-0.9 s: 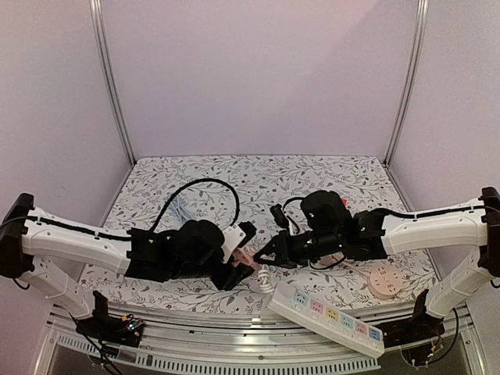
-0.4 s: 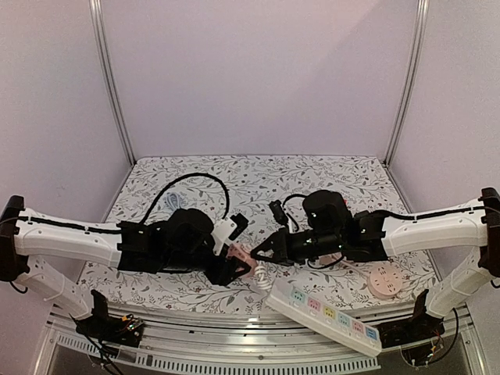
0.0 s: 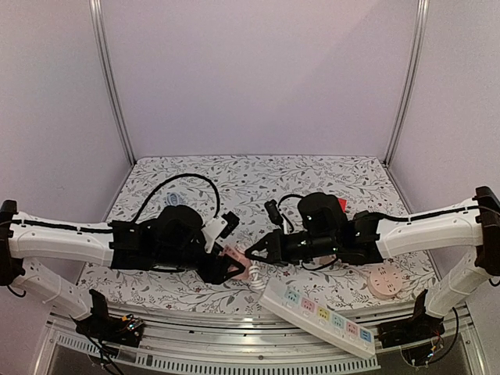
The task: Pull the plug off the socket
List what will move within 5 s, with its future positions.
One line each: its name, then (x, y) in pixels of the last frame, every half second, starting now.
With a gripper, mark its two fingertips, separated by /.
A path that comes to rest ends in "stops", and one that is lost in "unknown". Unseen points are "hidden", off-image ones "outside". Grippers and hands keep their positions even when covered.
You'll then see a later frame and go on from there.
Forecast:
pink cube socket: (235, 262) (238, 262) (235, 268) (230, 255) (233, 246) (238, 239) (240, 235) (237, 236) (233, 237) stops
white power strip with coloured outlets and plug: (316, 317) (316, 317) (319, 313) (322, 313) (322, 294) (322, 269) (318, 267) (309, 274) (305, 276) stops
robot's left gripper: (228, 254)/(242, 267) (231, 256)/(245, 270) (224, 262)/(238, 277) (220, 249)/(235, 260) (218, 240)/(234, 247) (225, 231)/(243, 238) (226, 231)/(243, 235) (225, 230)/(242, 233) (224, 229)/(243, 233) (219, 221)/(247, 226) (149, 183)/(173, 176)
robot's right gripper: (249, 253)/(251, 254) (251, 253)/(254, 254) (258, 244)/(261, 245) (264, 247)/(267, 247) (272, 202)/(276, 202) (312, 177)/(315, 177) (311, 190)/(314, 190) (302, 196)/(314, 199) (301, 194)/(320, 197) (309, 191)/(336, 195) (365, 189)/(390, 198)

